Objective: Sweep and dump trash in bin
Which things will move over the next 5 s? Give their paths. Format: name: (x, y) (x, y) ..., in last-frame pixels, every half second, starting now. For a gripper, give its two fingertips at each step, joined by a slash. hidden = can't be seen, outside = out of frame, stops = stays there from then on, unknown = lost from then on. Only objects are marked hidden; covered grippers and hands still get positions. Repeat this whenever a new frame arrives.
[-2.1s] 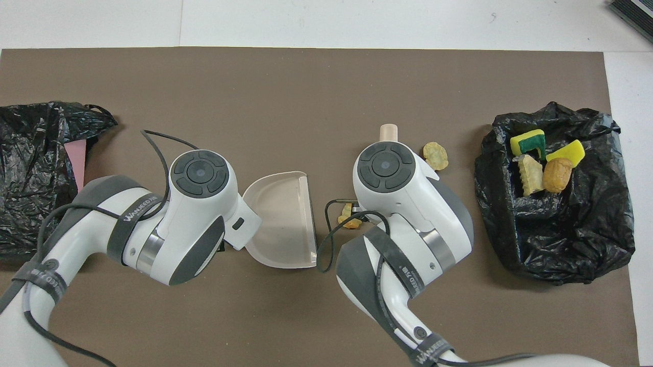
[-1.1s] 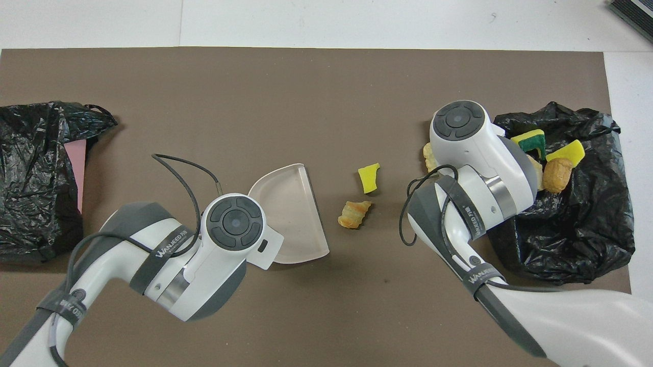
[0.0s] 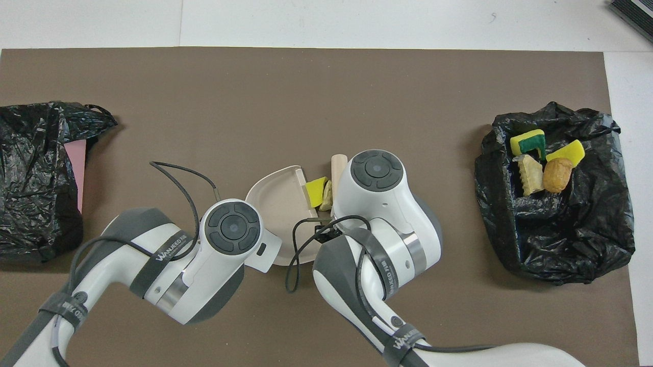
beige dustpan: (278, 219) (278, 219) (276, 218) (271, 218) (267, 220) (263, 218) (249, 211) (199, 182) (138, 175) (82, 184) (34, 192)
beige hand brush: (341, 206) (309, 214) (314, 227) (329, 238) (359, 244) (348, 251) (339, 265) (338, 302) (326, 318) (321, 324) (320, 327)
yellow-green sponge piece: (316, 191) hidden (301, 203) (302, 208) (300, 212) (291, 211) (274, 205) (227, 177) (168, 172) (112, 180) (73, 187)
pale yellow food scrap: (328, 195) (298, 200) (266, 200) (272, 202) (265, 202) (263, 201) (252, 193) (203, 162) (146, 154) (92, 161) (54, 167)
golden croissant piece: hidden hidden hidden (317, 232) (322, 237) (300, 241) (274, 240) (226, 215) (166, 212) (109, 222) (70, 229)
robot's left gripper: (229, 243)/(225, 231) (229, 244)/(225, 231) (228, 241)/(224, 229) (225, 238)/(222, 226) (232, 243)/(230, 231) (233, 244)/(231, 232) (202, 225)/(200, 212) (147, 192)/(146, 178) (73, 183)/(74, 168) outside outside
robot's right gripper: (349, 245)/(338, 245) (315, 261)/(303, 262) (326, 280)/(314, 281) (363, 286)/(352, 285) (352, 291)/(341, 292) (331, 300)/(320, 301) (357, 308)/(345, 309) (355, 359)/(343, 359) outside outside outside

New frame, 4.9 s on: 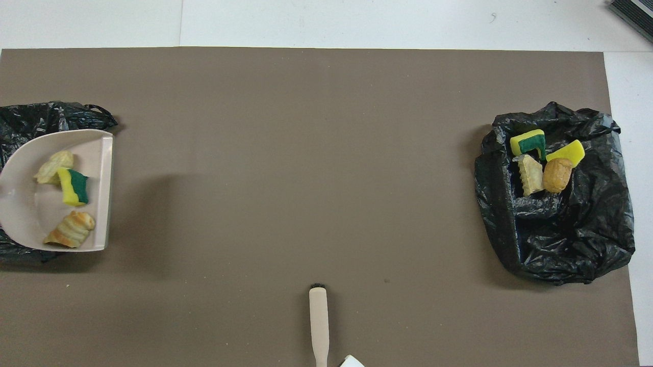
beige dustpan: (43, 191) (15, 194) hidden hidden hidden hidden (20, 185) (70, 173) (123, 160) (204, 167) (292, 186)
yellow-green sponge piece: (73, 187) hidden (33, 192) (31, 195) (31, 195) (31, 195) (31, 195) (31, 195) hidden hidden (31, 195)
pale yellow food scrap: (54, 167) hidden (2, 213) (30, 217) (30, 221) (30, 221) (30, 221) (30, 221) (30, 221) hidden (30, 221)
golden croissant piece: (70, 229) hidden (38, 170) (47, 165) (47, 165) (47, 165) (47, 165) hidden hidden hidden (47, 165)
robot's left gripper: outside outside outside outside outside outside outside outside (109, 204)/(96, 195) (207, 221)/(193, 216) (287, 230)/(274, 228)
robot's right gripper: outside outside (354, 319)/(312, 311) (434, 253)/(385, 240) (509, 212)/(454, 198) (549, 191)/(492, 179) (557, 186)/(500, 178) (564, 185)/(507, 177) (575, 184)/(518, 175) (584, 182)/(526, 174) (587, 182)/(530, 173)

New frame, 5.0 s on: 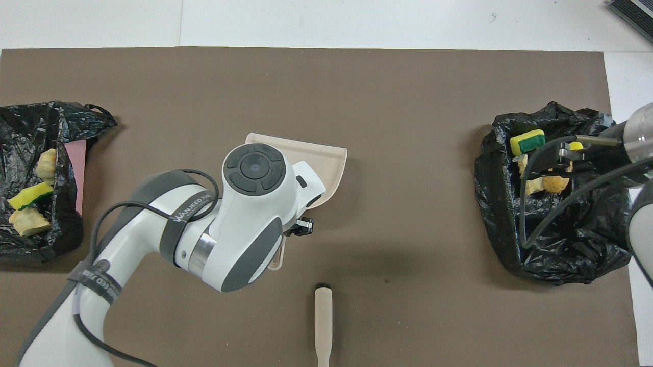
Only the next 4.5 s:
beige dustpan: (292, 186) (319, 195) (322, 199) stops
robot's left gripper: (287, 230)/(274, 228) (319, 235)/(307, 234) (324, 222)/(287, 222) (250, 171)/(211, 181) (179, 149)/(139, 154) (117, 144)/(72, 146) (93, 161)/(45, 163) (68, 178)/(16, 181) (66, 189)/(12, 190) (61, 191)/(4, 192)

